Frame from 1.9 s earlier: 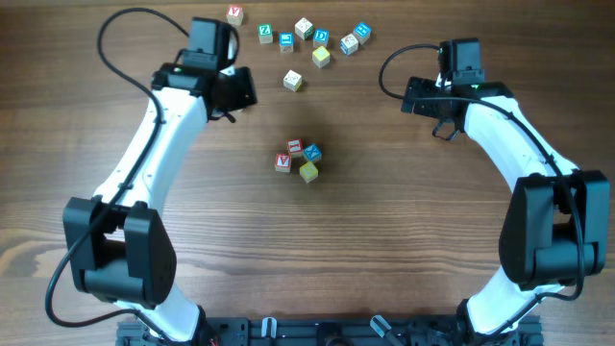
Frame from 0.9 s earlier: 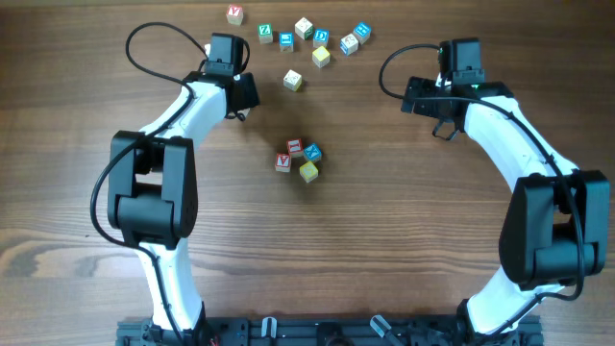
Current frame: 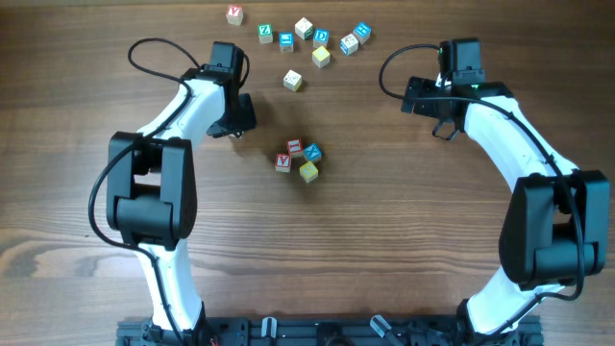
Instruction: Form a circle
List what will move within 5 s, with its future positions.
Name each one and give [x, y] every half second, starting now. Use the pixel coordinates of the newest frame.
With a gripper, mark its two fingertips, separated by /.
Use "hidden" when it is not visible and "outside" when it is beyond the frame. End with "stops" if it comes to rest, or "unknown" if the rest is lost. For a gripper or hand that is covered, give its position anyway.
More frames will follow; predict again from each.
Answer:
robot's left gripper: [229, 130]/[247, 126] [234, 135]/[250, 131] [231, 129]/[247, 126] [230, 129]/[247, 126] [230, 128]/[245, 126] [225, 120]/[236, 118] [259, 174]/[270, 173] [279, 184]/[287, 185] [283, 178]/[289, 179] [284, 183]/[290, 184] [282, 181]/[293, 183]

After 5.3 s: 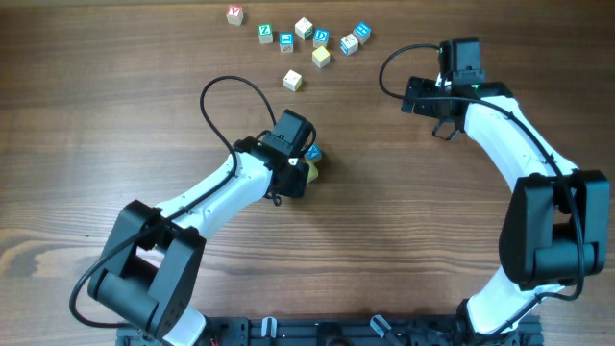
robot's left gripper: [282, 181]/[294, 183] [281, 180]/[295, 184] [282, 180]/[294, 183] [281, 177]/[298, 181] [283, 172]/[283, 172] [288, 178]/[288, 178] [292, 178]/[292, 178] [289, 174]/[289, 174] [286, 195]/[286, 195] [289, 194]/[289, 194] [292, 188]/[292, 188]

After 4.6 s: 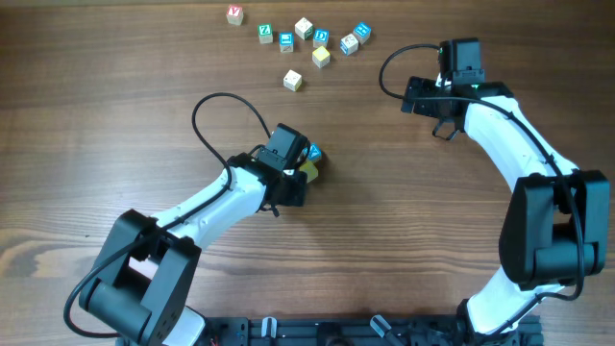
robot's left gripper: [290, 191]/[290, 191] [292, 188]/[292, 188] [256, 129]/[256, 129] [188, 143]/[214, 129] [180, 149]/[222, 128] [180, 150]/[222, 128] [159, 76]/[206, 55] [154, 139]/[202, 122] [163, 168]/[209, 158] [162, 180]/[206, 174] [166, 186]/[214, 182]

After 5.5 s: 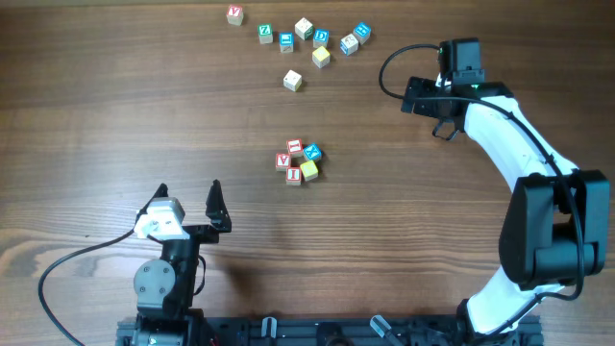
robot's right gripper: [411, 96]/[454, 104] [411, 96]/[454, 104] [475, 35]/[536, 46] [517, 110]/[586, 123] [477, 133]/[542, 129] [458, 147]/[520, 142] [450, 163]/[508, 158] [436, 178]/[489, 173] stops

